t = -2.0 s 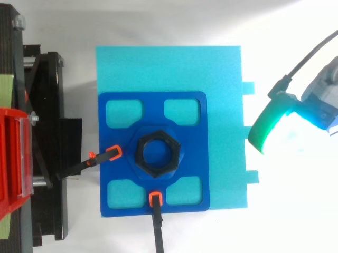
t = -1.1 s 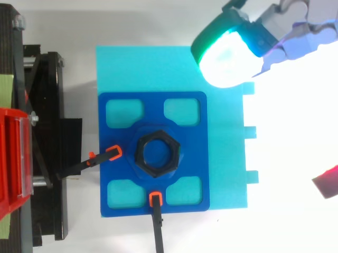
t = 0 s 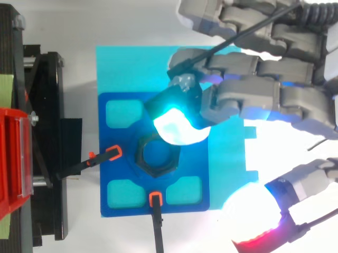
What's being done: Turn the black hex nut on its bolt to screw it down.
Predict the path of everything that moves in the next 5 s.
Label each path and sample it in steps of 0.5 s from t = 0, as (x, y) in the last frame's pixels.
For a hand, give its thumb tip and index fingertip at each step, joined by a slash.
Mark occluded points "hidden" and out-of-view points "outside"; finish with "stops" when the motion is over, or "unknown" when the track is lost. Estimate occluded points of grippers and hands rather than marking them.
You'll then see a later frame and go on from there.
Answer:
five-fingered robot hand: (240, 217)/(172, 131) (184, 236)/(129, 165) (154, 249)/(106, 188) (155, 252)/(107, 208) (157, 252)/(115, 204) (158, 244)/(123, 190) (163, 228)/(126, 173) (167, 217)/(126, 164) (165, 220)/(122, 162) (163, 223)/(118, 160) (160, 241)/(113, 184)

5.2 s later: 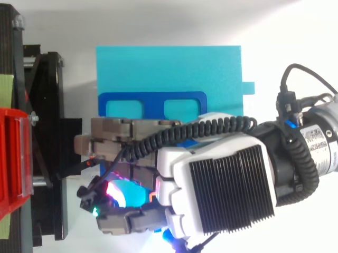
five-fingered robot hand: (160, 252)/(111, 200) (164, 252)/(123, 203) (164, 240)/(128, 191) (168, 218)/(127, 166) (174, 188)/(130, 137) (174, 200)/(123, 148) (168, 244)/(109, 202) (174, 249)/(118, 216) (181, 240)/(130, 195) (180, 227)/(137, 179) (181, 204)/(134, 160)

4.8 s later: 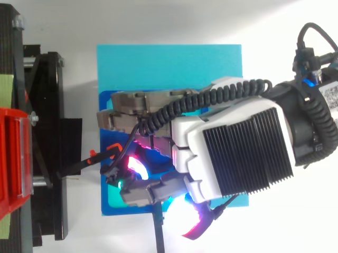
five-fingered robot hand: (180, 217)/(135, 172) (183, 184)/(133, 142) (179, 207)/(128, 170) (175, 230)/(123, 197) (172, 252)/(117, 224) (173, 252)/(119, 220) (172, 239)/(119, 194) (172, 231)/(121, 188) (174, 219)/(128, 175) (178, 197)/(131, 157) (178, 197)/(130, 153)

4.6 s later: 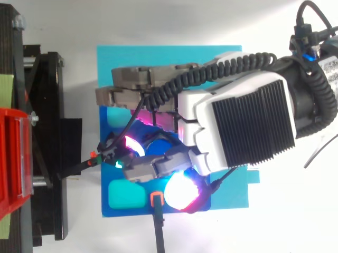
five-fingered robot hand: (178, 192)/(132, 153) (178, 198)/(130, 153) (176, 211)/(127, 163) (174, 252)/(118, 213) (176, 252)/(128, 208) (175, 238)/(136, 191) (178, 218)/(136, 175) (182, 198)/(135, 160) (185, 194)/(134, 156) (185, 208)/(131, 166) (181, 244)/(125, 199)

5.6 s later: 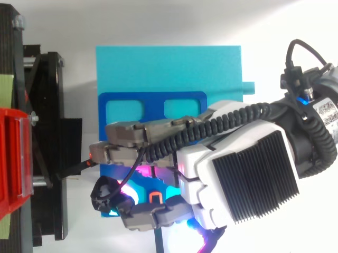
five-fingered robot hand: (183, 240)/(125, 199) (184, 239)/(126, 198) (182, 247)/(124, 204) (180, 248)/(122, 205) (178, 241)/(123, 201) (176, 238)/(124, 198) (174, 241)/(124, 200) (172, 244)/(124, 202) (170, 240)/(124, 198) (169, 232)/(125, 190) (167, 220)/(125, 182)

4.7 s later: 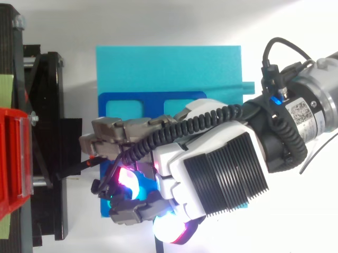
five-fingered robot hand: (168, 228)/(126, 187) (167, 214)/(125, 180) (165, 201)/(125, 173) (166, 192)/(125, 169) (166, 189)/(126, 167) (165, 188)/(126, 166) (165, 191)/(123, 168) (165, 207)/(110, 178) (196, 207)/(137, 171) (283, 203)/(215, 150) (332, 207)/(259, 144)

